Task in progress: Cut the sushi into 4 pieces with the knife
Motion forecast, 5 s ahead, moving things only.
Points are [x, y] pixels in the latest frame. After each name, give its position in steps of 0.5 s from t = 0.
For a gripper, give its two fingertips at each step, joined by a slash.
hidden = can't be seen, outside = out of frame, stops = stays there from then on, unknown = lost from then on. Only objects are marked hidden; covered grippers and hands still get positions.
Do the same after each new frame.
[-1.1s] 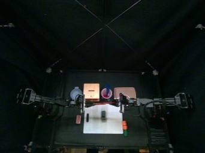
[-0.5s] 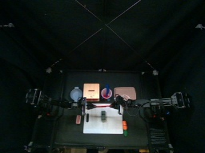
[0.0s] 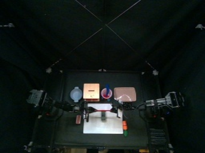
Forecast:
red knife: [103, 111] [103, 111] [104, 111] [104, 112] [104, 113] [104, 113] [104, 114] [104, 114] [105, 113] [104, 112] [104, 114]
left gripper: [97, 110]/[97, 111] [97, 111]/[97, 112] [98, 111]/[98, 112] [98, 111]/[98, 112] [98, 112]/[98, 113] [98, 113]/[98, 114] [98, 113]/[98, 114] [98, 114]/[98, 115] [99, 112]/[99, 113] [98, 111]/[98, 112] [98, 114]/[98, 115]
right gripper: [110, 111]/[110, 110] [110, 112]/[110, 111] [110, 112]/[110, 111] [110, 112]/[110, 111] [110, 113]/[110, 112] [110, 114]/[110, 113] [110, 115]/[110, 114] [110, 115]/[110, 114] [111, 113]/[111, 112] [110, 112]/[110, 111] [110, 115]/[110, 114]

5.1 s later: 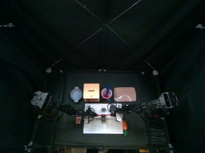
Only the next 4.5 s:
red knife: [104, 115] [104, 117] [104, 117] [104, 115] [104, 113] [103, 116] [103, 118] [104, 118] [104, 119] [104, 120]
sushi piece with green filling: [103, 116] [103, 116] [103, 114] [103, 112] [103, 111] stops
left gripper: [98, 115]/[98, 116] [98, 116]/[98, 117] [98, 116]/[98, 117] [99, 114]/[99, 115] [99, 113]/[99, 114] [98, 115]/[98, 116] [97, 117]/[97, 118] [98, 118]/[98, 119] [98, 119]/[98, 120] [99, 119]/[99, 120]
right gripper: [110, 116]/[110, 114] [110, 117]/[110, 116] [110, 117]/[110, 116] [110, 116]/[110, 115] [111, 114]/[111, 113] [109, 116]/[109, 115] [109, 119]/[109, 117] [110, 119]/[110, 118] [110, 120]/[110, 119] [111, 121]/[111, 120]

